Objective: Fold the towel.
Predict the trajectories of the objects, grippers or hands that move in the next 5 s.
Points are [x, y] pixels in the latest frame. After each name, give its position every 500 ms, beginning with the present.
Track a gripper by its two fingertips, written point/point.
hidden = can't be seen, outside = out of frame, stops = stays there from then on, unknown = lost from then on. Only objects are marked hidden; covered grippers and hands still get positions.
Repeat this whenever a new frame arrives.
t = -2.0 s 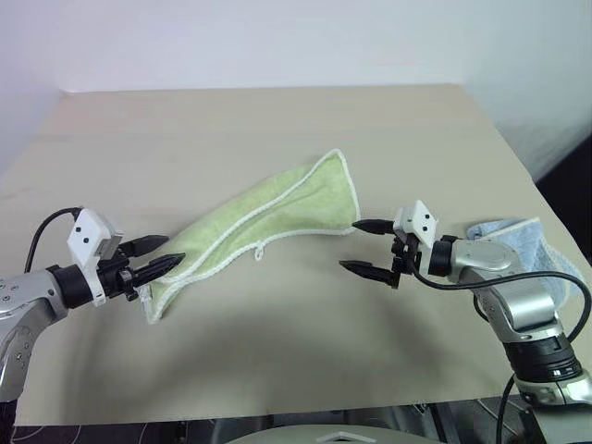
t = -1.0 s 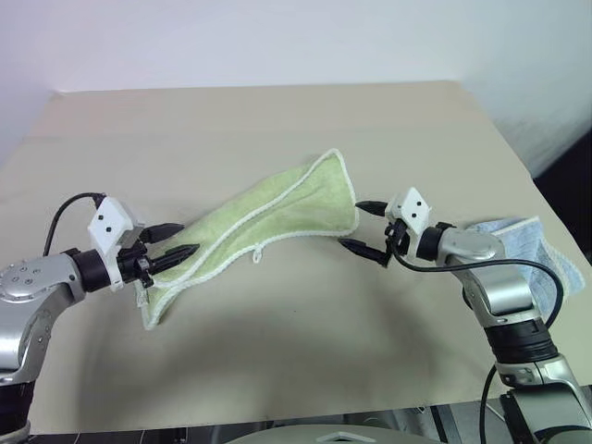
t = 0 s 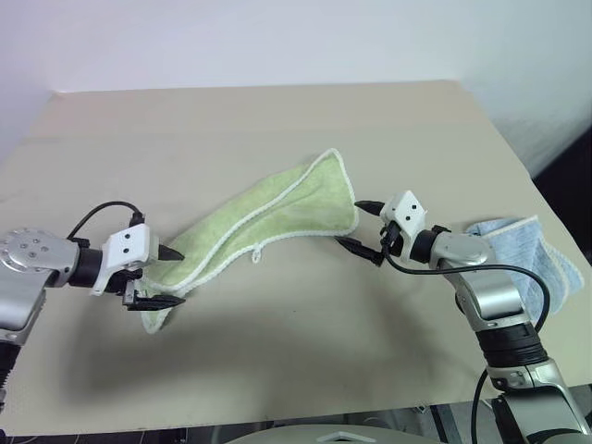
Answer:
green towel: [260, 222] [256, 224] [256, 224] [254, 224] [252, 225] [252, 225] [252, 225] [248, 226] [241, 231] [228, 243] [225, 244]
left gripper: [185, 257]/[186, 300] [172, 240]/[182, 277] [174, 242]/[183, 277] [175, 245]/[180, 262] [177, 245]/[178, 249] [160, 248]/[163, 270] [163, 252]/[163, 275] [166, 259]/[166, 267] [156, 275]/[159, 284] [130, 307]/[133, 313] [125, 312]/[128, 318]
right gripper: [353, 203]/[334, 238] [349, 204]/[330, 239] [347, 205]/[328, 240] [347, 204]/[328, 239] [346, 203]/[327, 238] [344, 204]/[326, 238] [344, 204]/[326, 238] [344, 204]/[326, 238] [341, 160]/[323, 198] [329, 144]/[318, 183] [320, 154]/[315, 184]

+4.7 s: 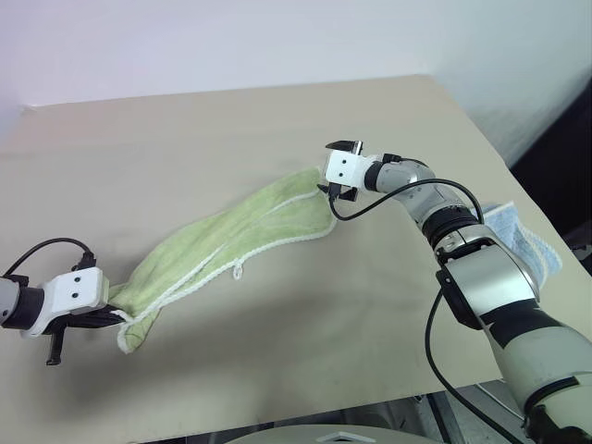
green towel: [225, 245] [226, 244] [227, 242] [233, 217] [245, 156] [264, 162] [262, 201] [256, 211] stops
left gripper: [124, 314]/[127, 320] [126, 310]/[128, 316] [129, 305]/[130, 312] [121, 244]/[123, 250] [98, 95]/[105, 98] [122, 129]/[127, 132] [126, 194]/[130, 197] [127, 204]/[132, 207] [134, 184]/[152, 197] [112, 164]/[151, 186] [126, 157]/[166, 182]
right gripper: [325, 146]/[316, 185] [317, 159]/[313, 184] [310, 172]/[310, 183] [331, 157]/[332, 162] [392, 106]/[390, 112] [418, 143]/[417, 148] [407, 204]/[406, 209] [386, 186]/[384, 191] [382, 167]/[376, 184] [378, 185]/[374, 203] [361, 206]/[369, 220]

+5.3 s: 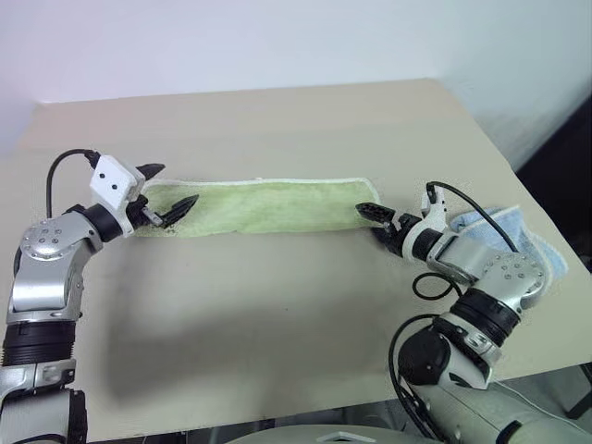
green towel: [254, 206] [252, 207] [314, 204] [300, 207] [295, 209] [297, 209] [298, 209] [300, 209] [302, 210] [236, 203] [258, 205]
left gripper: [166, 166]/[199, 195] [192, 192]/[219, 224] [196, 194]/[221, 226] [206, 198]/[231, 229] [203, 204]/[230, 233] [201, 207]/[229, 226] [218, 218]/[229, 234] [235, 221]/[228, 234] [237, 210]/[234, 217] [152, 183]/[154, 191] [238, 201]/[245, 213]
right gripper: [356, 206]/[371, 228] [360, 197]/[366, 215] [432, 182]/[435, 190] [346, 193]/[351, 206] [330, 197]/[317, 211] [345, 173]/[336, 182] [336, 172]/[331, 178] [330, 173]/[329, 178] [336, 207]/[335, 211] [357, 211]/[357, 215] [358, 211]/[358, 215]

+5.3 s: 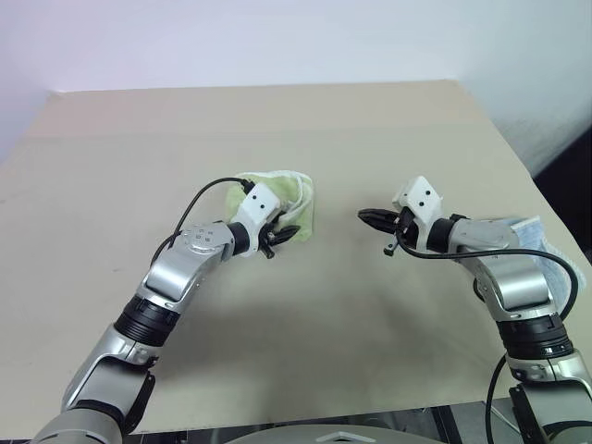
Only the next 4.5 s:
green towel: [271, 206] [270, 206] [266, 208] [263, 209] [264, 208] [274, 207] [278, 207] [229, 188] [107, 195] [59, 219]
left gripper: [290, 212]/[301, 227] [251, 180]/[269, 194] [238, 191]/[247, 196] [219, 185]/[221, 190] [215, 185]/[212, 194] [243, 201]/[233, 217] [257, 208]/[252, 219] [212, 193]/[212, 199] [106, 200]/[105, 206] [73, 220]/[70, 233]
right gripper: [358, 212]/[358, 216] [335, 190]/[335, 194] [300, 197]/[299, 201] [302, 194]/[301, 198] [318, 182]/[317, 186] [323, 181]/[322, 185] [331, 206]/[331, 210] [338, 220]/[337, 225] [339, 217]/[339, 221] [339, 216]/[339, 219]

